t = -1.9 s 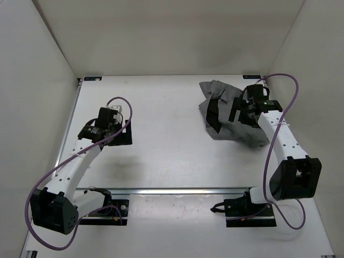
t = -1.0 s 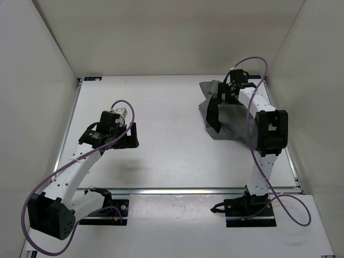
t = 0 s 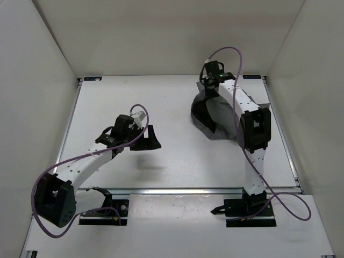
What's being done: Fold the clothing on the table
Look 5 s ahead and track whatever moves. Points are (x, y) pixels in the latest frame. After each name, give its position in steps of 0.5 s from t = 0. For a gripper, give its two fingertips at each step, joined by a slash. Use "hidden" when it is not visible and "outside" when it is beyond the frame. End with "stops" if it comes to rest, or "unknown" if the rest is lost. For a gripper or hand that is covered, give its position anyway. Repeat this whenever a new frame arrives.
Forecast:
gray pleated skirt: (224, 114) (185, 119) (162, 129) (166, 132) (166, 134) (167, 135) (167, 136) (172, 128) (179, 80) (176, 137) (175, 156)
robot's left gripper: (147, 147)/(162, 146) (143, 138)/(157, 134) (134, 138)/(147, 132) (137, 144)/(148, 138) (138, 142)/(147, 137) (141, 140)/(149, 137) (147, 135)/(147, 135) (146, 113)/(146, 113) (141, 51)/(141, 51) (144, 151)/(144, 151) (145, 94)/(145, 94)
robot's right gripper: (208, 96)/(208, 96) (169, 77)/(169, 77) (179, 99)/(180, 99) (178, 97)/(178, 97) (179, 102)/(179, 102) (180, 107)/(180, 107) (181, 110)/(181, 110) (205, 106)/(205, 106) (232, 56)/(232, 56) (218, 152)/(218, 152) (218, 95)/(218, 95)

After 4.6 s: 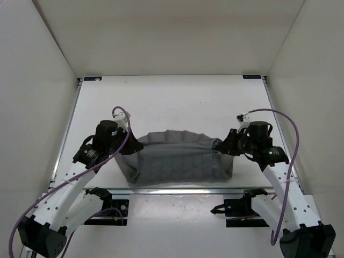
gray pleated skirt: (175, 158) (175, 155) (175, 152) (172, 158) (169, 160) (168, 161) (168, 161) (168, 161) (169, 160) (173, 156) (183, 149)
robot's left gripper: (142, 146)/(142, 146) (144, 72)/(144, 72) (142, 100)/(142, 100) (141, 145)/(141, 145) (137, 148)/(137, 148) (135, 150)/(135, 150) (121, 138)/(137, 134) (132, 159)/(132, 159) (132, 164)/(132, 164) (142, 164)/(142, 164) (169, 152)/(169, 152)
robot's right gripper: (218, 148)/(218, 148) (224, 73)/(224, 73) (229, 104)/(229, 104) (213, 149)/(213, 149) (206, 139)/(206, 139) (203, 145)/(203, 145) (210, 139)/(225, 140) (210, 163)/(225, 165) (212, 164)/(213, 164) (224, 147)/(224, 147) (203, 126)/(203, 126)

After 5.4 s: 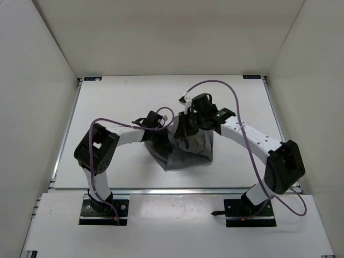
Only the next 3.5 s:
gray pleated skirt: (182, 146) (178, 145) (174, 145) stops
robot's left gripper: (172, 150)/(172, 150) (170, 149)/(170, 149) (156, 146)/(157, 145) (151, 125)/(154, 123) (169, 151)/(169, 151) (158, 159)/(158, 159) (132, 129)/(150, 128) (120, 144)/(139, 144)
robot's right gripper: (174, 137)/(174, 137) (155, 144)/(155, 144) (159, 150)/(170, 147) (185, 139)/(185, 139) (185, 147)/(185, 147) (189, 146)/(189, 146) (197, 121)/(212, 122) (214, 135)/(230, 137)

